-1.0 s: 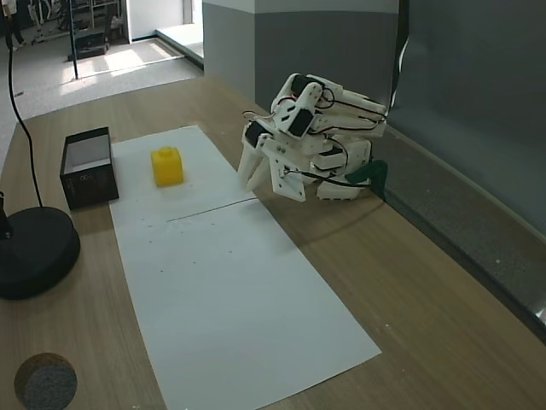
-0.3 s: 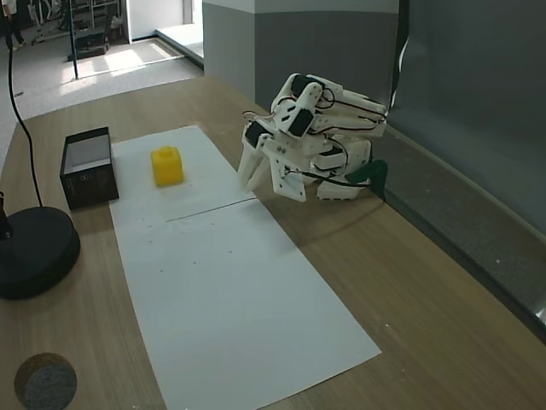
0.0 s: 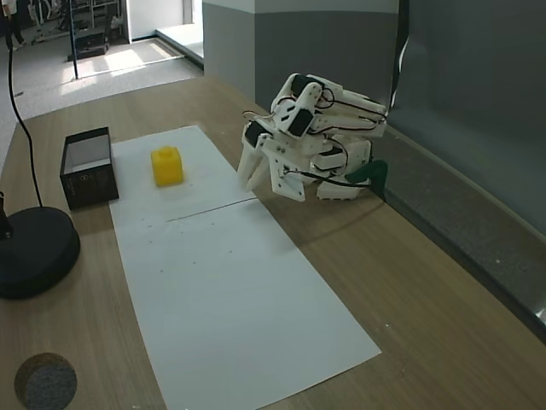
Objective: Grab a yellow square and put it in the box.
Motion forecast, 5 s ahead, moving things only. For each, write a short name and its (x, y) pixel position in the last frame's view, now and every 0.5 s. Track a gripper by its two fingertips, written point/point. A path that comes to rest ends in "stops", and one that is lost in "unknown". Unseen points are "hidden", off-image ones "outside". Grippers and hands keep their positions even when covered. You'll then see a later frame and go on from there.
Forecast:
yellow block: (167, 167) (167, 167) (167, 167) (167, 167) (167, 167) (168, 167) (158, 149) (136, 142) (107, 144) (89, 155) (90, 168)
gripper: (245, 191)/(245, 191) (245, 191)/(245, 191) (209, 144)/(194, 125) (202, 105)/(166, 76) (191, 142)/(148, 141) (190, 162)/(151, 166) (184, 167)/(166, 170) (118, 71)/(101, 60) (91, 126)/(75, 116) (100, 147)/(71, 133) (94, 94)/(93, 93)

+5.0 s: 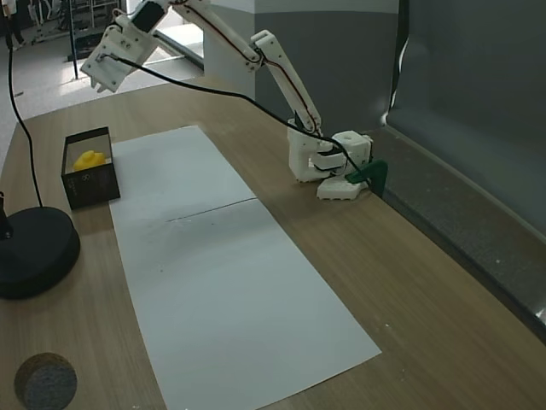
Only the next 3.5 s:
gripper: (94, 94)/(93, 93) (185, 19)/(184, 19) (249, 68)/(248, 67) (229, 111)/(229, 109) (230, 177)/(229, 176) (244, 193)/(243, 192) (248, 194)/(248, 194) (248, 194)/(248, 194)

